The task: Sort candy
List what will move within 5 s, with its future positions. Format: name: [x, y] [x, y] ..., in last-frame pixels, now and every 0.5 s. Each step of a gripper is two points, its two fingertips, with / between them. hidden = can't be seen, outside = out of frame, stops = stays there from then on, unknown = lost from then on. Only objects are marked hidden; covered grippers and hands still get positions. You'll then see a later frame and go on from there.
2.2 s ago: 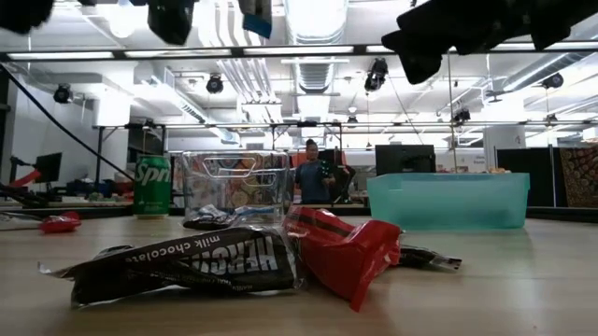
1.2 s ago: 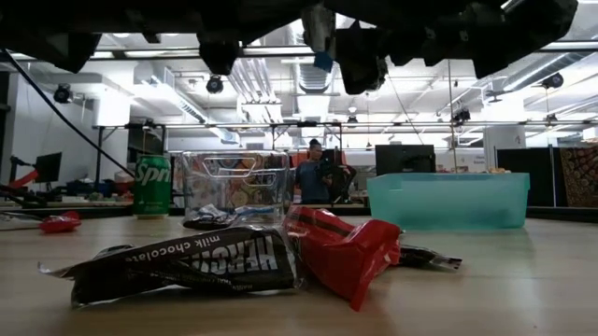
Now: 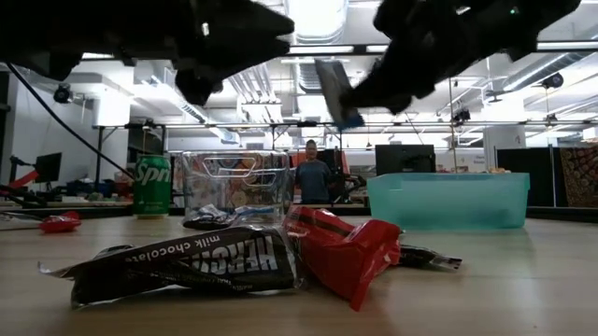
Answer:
white and blue candy bar: [338, 94] [400, 115] [406, 122] [405, 124] [398, 119] [386, 118] [349, 72] [338, 62] [335, 61] [335, 63] [315, 95]
robot's left gripper: [284, 47]/[288, 32] [257, 96]/[263, 85] [221, 101]/[226, 92] [187, 124]/[192, 118] [188, 130]/[193, 125] [198, 127]/[203, 123] [258, 44]/[262, 32] [300, 30]/[309, 13] [315, 50]/[326, 35] [330, 47]/[337, 38] [319, 47]/[319, 47]
robot's right gripper: [346, 105]/[346, 106] [409, 124]/[410, 124] [414, 130]/[414, 130] [410, 130]/[410, 130] [402, 126]/[402, 126] [389, 128]/[389, 128] [346, 46]/[346, 47] [337, 61]/[336, 62] [336, 69]/[336, 70] [336, 71]/[336, 72] [344, 72]/[341, 87]

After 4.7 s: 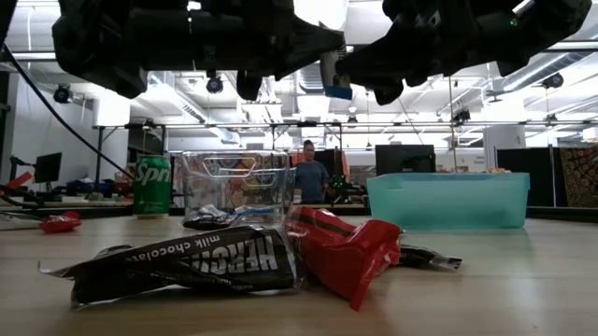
white and blue candy bar: [335, 64] [298, 123] [261, 181] [238, 216] stops
red candy bar: [60, 222] [60, 222] [60, 222] [60, 222] [60, 222] [60, 222] [61, 222] [62, 221] [80, 200] [158, 111] [233, 32]
robot's left gripper: [333, 44]/[334, 42] [259, 77]/[260, 77] [246, 126]/[252, 126] [233, 107]/[241, 106] [142, 127]/[154, 124] [64, 189]/[89, 190] [52, 210]/[85, 211] [60, 224]/[81, 223] [84, 207]/[84, 206] [114, 161]/[114, 161] outside
robot's right gripper: [338, 68]/[335, 74] [359, 86]/[361, 102] [363, 92]/[365, 108] [364, 94]/[366, 111] [368, 100]/[370, 117] [368, 100]/[370, 117] [368, 101]/[370, 117] [368, 101]/[369, 117] [368, 101]/[369, 117] [368, 102]/[369, 117] [384, 16]/[361, 41]

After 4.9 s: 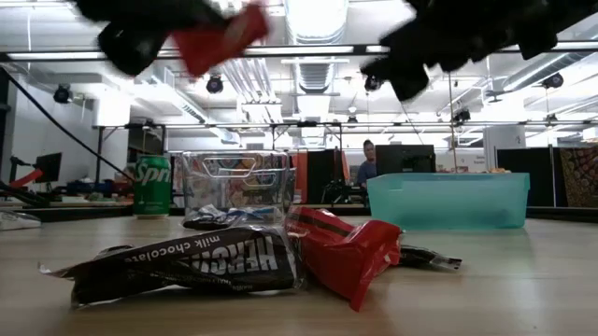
red candy bar: [220, 39] [286, 6] [304, 3] [322, 21] [411, 118] hidden hidden hidden hidden hidden hidden
white and blue candy bar: [12, 220] [12, 220] [12, 220] [12, 220] [12, 220] [12, 220] [12, 220] [12, 220] [12, 220] [21, 215] [77, 176]
robot's left gripper: [231, 16]/[231, 16] outside outside outside [282, 23]/[289, 0] [220, 100]/[227, 86] [81, 187]/[98, 186] [3, 195]/[26, 207] outside/[17, 216] outside [95, 170]/[96, 170]
robot's right gripper: [381, 42]/[364, 66] outside outside outside [408, 124]/[408, 124] [408, 162]/[414, 161] [392, 137]/[397, 138] [382, 127]/[387, 128] [380, 125]/[385, 127] [381, 126]/[386, 128] [372, 115]/[375, 119]

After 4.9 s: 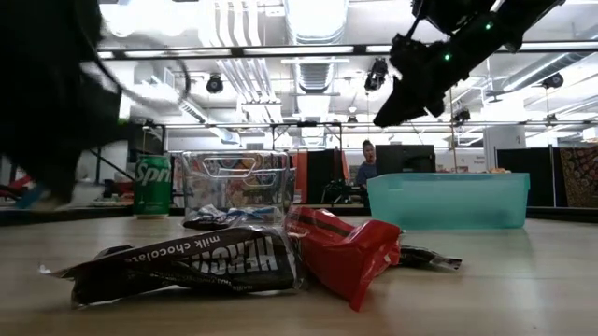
white and blue candy bar: [58, 195] [152, 98] [247, 1] [269, 5] [291, 8] [316, 32] [346, 87] [377, 142] [357, 158] [303, 147] [269, 152]
robot's left gripper: [64, 195]/[64, 195] [185, 57]/[185, 57] outside outside outside outside [286, 46]/[292, 30] [251, 94]/[257, 81] [194, 121]/[199, 112] [181, 138]/[185, 131] [182, 145]/[186, 139]
robot's right gripper: [376, 121]/[379, 123] [364, 73]/[363, 81] outside outside outside outside [310, 46]/[309, 47] [399, 160]/[400, 160] [330, 119]/[331, 120] [290, 126]/[292, 127] [264, 133]/[268, 136]

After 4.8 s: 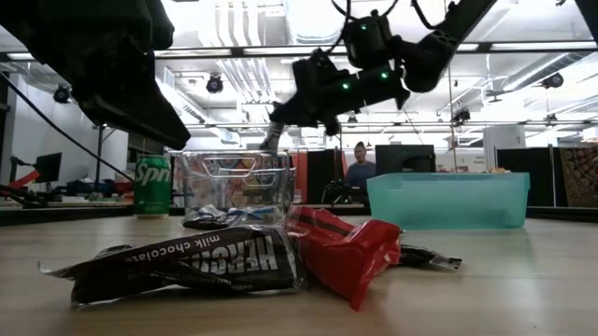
white and blue candy bar: [271, 141] [267, 169] [262, 196] [260, 213] stops
dark brown chocolate bar: [211, 223] [211, 223] [211, 223] [215, 220] [224, 214] [275, 111] [351, 52] [376, 43] [377, 42] [377, 44] [381, 53]
robot's left gripper: [181, 145]/[185, 139] [186, 140]/[191, 136] [208, 176]/[210, 187] [204, 215]/[201, 226] [202, 226]/[202, 227] [277, 112]/[277, 112] [346, 55]/[347, 55] [372, 38]/[373, 38] [372, 36]/[373, 36] [372, 37]/[372, 36] [375, 35]/[379, 29]
robot's right gripper: [273, 116]/[274, 117] [264, 130]/[273, 138] [317, 72]/[319, 87] [344, 30]/[339, 53] [355, 22]/[345, 48] [381, 34]/[361, 56] [392, 1]/[367, 28] outside/[379, 15] [390, 0]/[387, 4] outside/[370, 8] [379, 1]/[377, 3]

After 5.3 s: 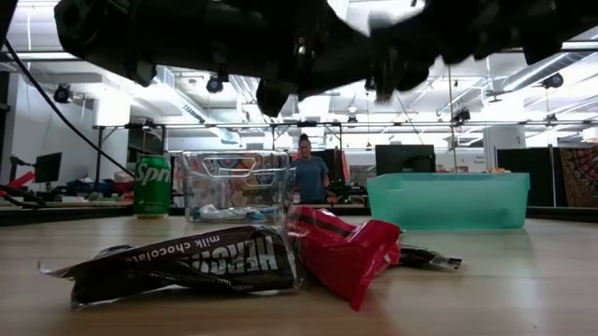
dark brown chocolate bar: [383, 59] [412, 175] hidden hidden hidden hidden hidden hidden hidden hidden hidden
red candy bar: hidden hidden hidden hidden [324, 230] [326, 230] [348, 168] [381, 71] [401, 12] [408, 18] [405, 21]
robot's left gripper: [368, 69]/[379, 55] [311, 119]/[320, 111] [295, 154]/[303, 150] [304, 167]/[302, 177] [308, 200]/[301, 212] [308, 234]/[304, 243] [317, 196]/[316, 196] [373, 52]/[373, 52] [389, 6]/[389, 6] [393, 13]/[393, 13] [392, 36]/[394, 11]
robot's right gripper: [373, 45]/[372, 46] [409, 169]/[409, 169] [403, 165]/[407, 164] [389, 137]/[392, 143] [387, 127]/[390, 135] [389, 128]/[391, 136] [399, 103]/[392, 116] [429, 18]/[401, 37] outside outside outside

